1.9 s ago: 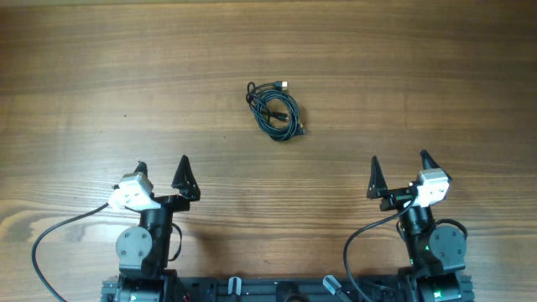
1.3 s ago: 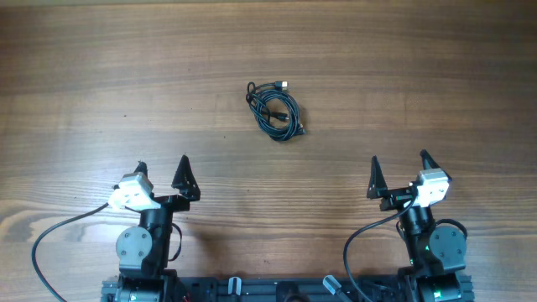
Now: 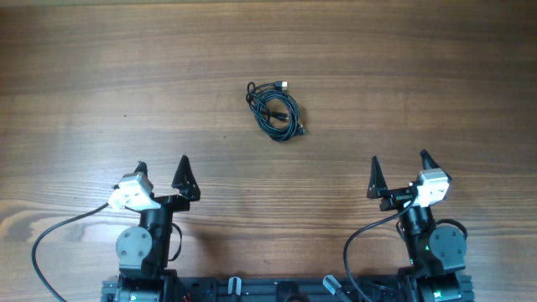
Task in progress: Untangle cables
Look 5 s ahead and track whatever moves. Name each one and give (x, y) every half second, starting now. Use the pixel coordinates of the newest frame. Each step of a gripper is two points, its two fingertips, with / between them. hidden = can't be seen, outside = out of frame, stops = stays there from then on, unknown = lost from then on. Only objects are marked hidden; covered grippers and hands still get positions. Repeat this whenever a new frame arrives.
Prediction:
robot's left gripper: (144, 163)/(182, 156) (144, 163)/(182, 156) (144, 163)/(182, 156) (142, 157)/(183, 153) (146, 139)/(191, 137) (178, 97)/(220, 94) (213, 102)/(248, 97) (194, 104)/(229, 88) stops
robot's right gripper: (374, 158)/(420, 151) (374, 158)/(420, 151) (359, 165)/(402, 151) (350, 168)/(390, 149) (347, 154)/(386, 131) (340, 120)/(376, 99) (320, 92)/(350, 91) (289, 105)/(318, 107) (280, 111)/(304, 110) (286, 113)/(298, 112) (279, 107)/(280, 107)

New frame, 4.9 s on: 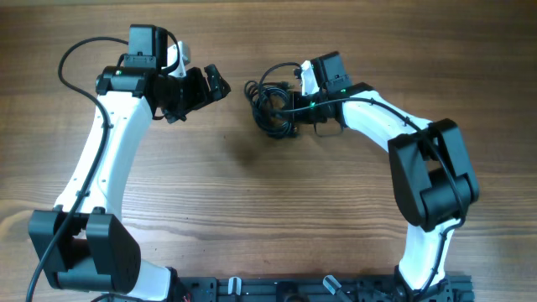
tangled black cable bundle: (272, 110) (266, 95) (260, 94) (257, 99) (258, 100) (261, 104) (259, 110) (256, 112) stops
robot's left gripper: (194, 105)/(228, 88) (207, 87)/(233, 76) (205, 98)/(224, 93) (206, 109)/(219, 110) (219, 110)/(229, 112) (231, 110)/(232, 110) (228, 96)/(228, 96) (247, 101)/(258, 104) (220, 89)/(245, 94) (172, 116)/(195, 101) (201, 112)/(218, 100)
robot's right gripper: (281, 112)/(283, 112) (284, 83)/(285, 83) (278, 96)/(279, 96) (276, 99)/(276, 99) (275, 99)/(276, 99) (280, 101)/(281, 101) (271, 114)/(272, 114) (267, 115)/(268, 114) (273, 109)/(275, 109) (268, 108)/(269, 107) (267, 107)/(269, 107)

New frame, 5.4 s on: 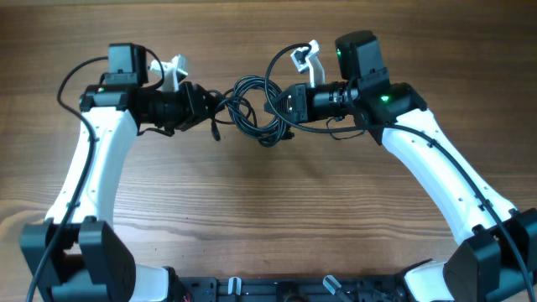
tangled black cable bundle: (255, 111) (254, 112) (246, 112) (239, 109) (250, 108) (257, 109) (259, 110) (258, 112) (256, 115) (255, 118) (259, 128)
robot's left gripper: (213, 111)/(223, 106) (211, 114)/(211, 114) (173, 108)/(173, 108) (147, 103)/(147, 102) (197, 114)/(199, 113) (220, 130)/(234, 128) (242, 134)/(242, 134) (185, 129)/(185, 129) (158, 132)/(158, 132) (180, 147)/(220, 139) (188, 134)/(223, 120)
robot's right gripper: (267, 107)/(268, 107) (269, 109)/(271, 109) (267, 111)/(268, 111) (262, 112)/(264, 112) (272, 108)/(273, 109) (272, 108)/(274, 108) (273, 108)/(274, 108) (271, 109)/(273, 109) (267, 112)/(269, 112) (275, 112)/(277, 112) (282, 122)/(283, 122)

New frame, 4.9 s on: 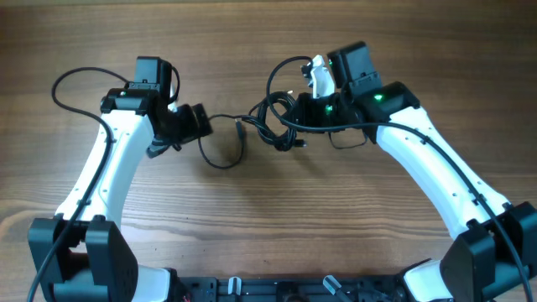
tangled black cable bundle: (261, 126) (251, 134) (246, 144) (243, 143) (240, 142) (237, 141) (232, 132) (227, 120) (228, 117) (235, 116) (236, 110)
robot's left gripper: (171, 143)/(209, 128) (212, 109)/(242, 104) (226, 88)/(250, 96) (246, 107)/(262, 120) (249, 116)/(257, 122) (247, 120)/(255, 125) (246, 116)/(247, 116) (228, 102)/(229, 102) (233, 103)/(234, 102) (242, 103)/(242, 102) (239, 90)/(240, 90)
robot's right gripper: (283, 120)/(285, 120) (273, 128)/(274, 127) (268, 137)/(269, 136) (267, 138)/(268, 137) (270, 137)/(271, 136) (259, 129)/(260, 128) (259, 129)/(267, 125) (258, 113)/(282, 117) (262, 107)/(281, 112) (276, 108)/(281, 110) (277, 105)/(280, 106)

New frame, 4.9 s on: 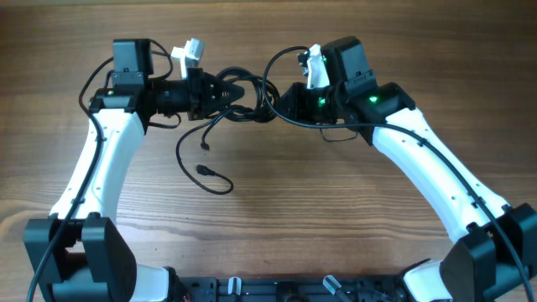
tangled black cable bundle: (235, 111) (238, 106) (239, 104) (237, 99) (235, 96) (242, 100) (249, 104) (258, 110) (260, 112) (260, 115) (259, 118)
robot's left gripper: (241, 92)/(241, 91) (238, 89)/(238, 89) (237, 90)/(237, 90) (235, 85)/(236, 85) (233, 84)/(234, 83) (253, 91)/(254, 91) (255, 94)/(255, 93) (260, 104)/(260, 104) (261, 107)/(262, 107) (264, 110)/(264, 110) (266, 112)/(266, 112)
robot's right gripper: (277, 106)/(280, 107) (277, 105)/(279, 105) (292, 104)/(296, 106) (288, 90)/(301, 94) (266, 109)/(275, 113) (263, 104)/(272, 108) (274, 102)/(274, 102) (289, 95)/(289, 95) (292, 89)/(293, 89) (280, 82)/(280, 82) (275, 88)/(280, 90)

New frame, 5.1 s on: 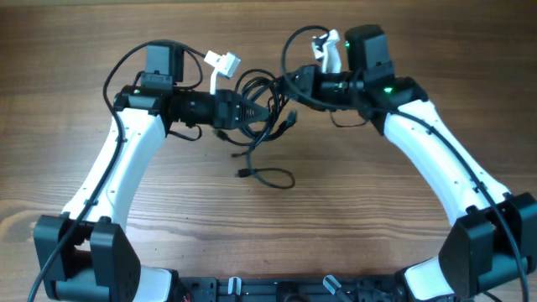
tangled black cable bundle: (259, 119) (255, 143) (253, 179) (254, 180) (256, 179) (259, 177) (264, 149) (268, 140) (261, 130) (263, 125) (256, 121)
robot's left gripper: (267, 114)/(267, 114) (262, 129)/(263, 129) (244, 146)/(266, 128) (203, 141)/(234, 129) (219, 148)/(253, 155) (248, 156)/(250, 156) (245, 133)/(246, 133) (246, 124)/(247, 123) (240, 114)/(240, 114) (240, 112)/(241, 111) (237, 116)/(237, 115)
robot's right gripper: (279, 86)/(292, 93) (305, 105)/(327, 117) (306, 107)/(329, 118) (304, 109)/(327, 119) (304, 112)/(328, 122) (304, 112)/(328, 122) (286, 113)/(305, 118) (274, 124)/(290, 126) (271, 129)/(285, 129) (272, 140)/(273, 140) (274, 106)/(275, 106)

